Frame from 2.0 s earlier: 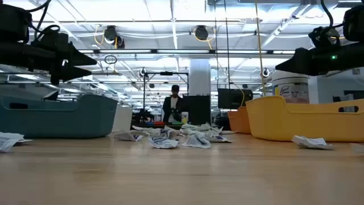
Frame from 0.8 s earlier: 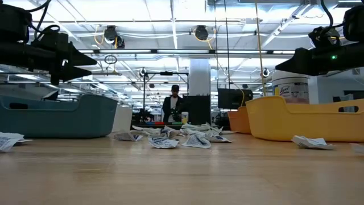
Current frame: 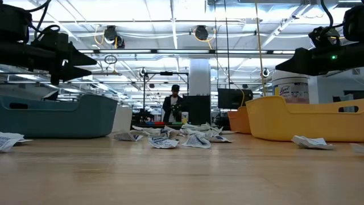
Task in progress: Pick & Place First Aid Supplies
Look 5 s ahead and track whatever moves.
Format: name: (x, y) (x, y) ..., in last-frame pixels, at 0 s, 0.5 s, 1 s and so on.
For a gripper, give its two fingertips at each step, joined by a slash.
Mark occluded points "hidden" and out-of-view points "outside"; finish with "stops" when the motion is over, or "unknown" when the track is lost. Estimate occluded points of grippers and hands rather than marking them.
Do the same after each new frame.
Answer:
robot's right gripper: (278, 70)/(286, 70) (278, 70)/(286, 70) (278, 70)/(286, 71) (274, 52)/(280, 59) (257, 25)/(262, 31) (233, 24)/(239, 31) (232, 31)/(244, 39) (241, 50)/(259, 55) (242, 56)/(261, 59) (251, 37)/(271, 44) outside/(319, 12)

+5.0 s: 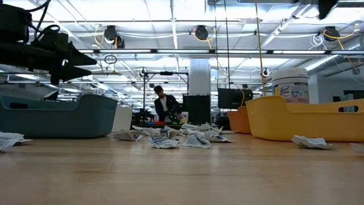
white first aid packet: hidden hidden hidden hidden hidden hidden hidden (296, 93) (296, 104) hidden hidden
robot's right gripper: outside/(319, 12) outside outside outside outside outside (337, 71)/(336, 72) (293, 87)/(292, 88) (299, 106)/(298, 107) (304, 111)/(300, 112) (303, 100)/(315, 101)

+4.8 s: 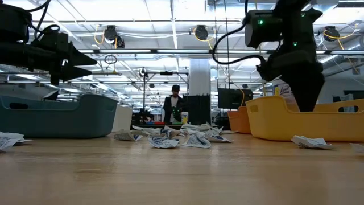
robot's right gripper: (302, 104)/(307, 105) (313, 92)/(329, 93) (354, 79)/outside outside outside outside outside (355, 56)/(355, 56) (309, 76)/(309, 76) (297, 90)/(297, 90) (282, 101)/(281, 101)

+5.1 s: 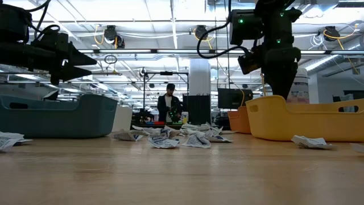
white first aid packet: hidden hidden hidden hidden hidden hidden hidden hidden hidden (332, 83) (326, 107)
robot's right gripper: (279, 101)/(279, 101) (273, 95)/(284, 97) (289, 78)/(312, 81) outside outside outside outside outside outside (316, 83)/(316, 83) (314, 106)/(314, 106)

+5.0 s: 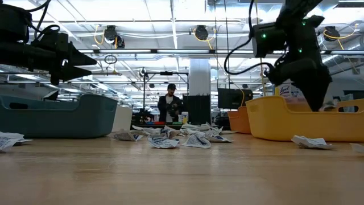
robot's right gripper: (314, 106)/(314, 106) (311, 113)/(312, 114) (306, 104)/(313, 105) (319, 89)/(312, 95) outside outside outside outside outside outside outside

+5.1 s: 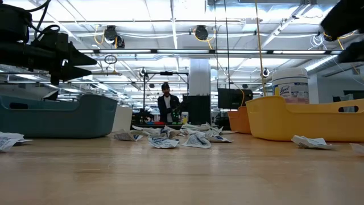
robot's right gripper: outside (324, 90)/(323, 90) (301, 95)/(301, 95) (298, 112)/(298, 112) (296, 111)/(299, 110) (300, 92)/(304, 93) (341, 82)/(345, 85) outside outside outside outside

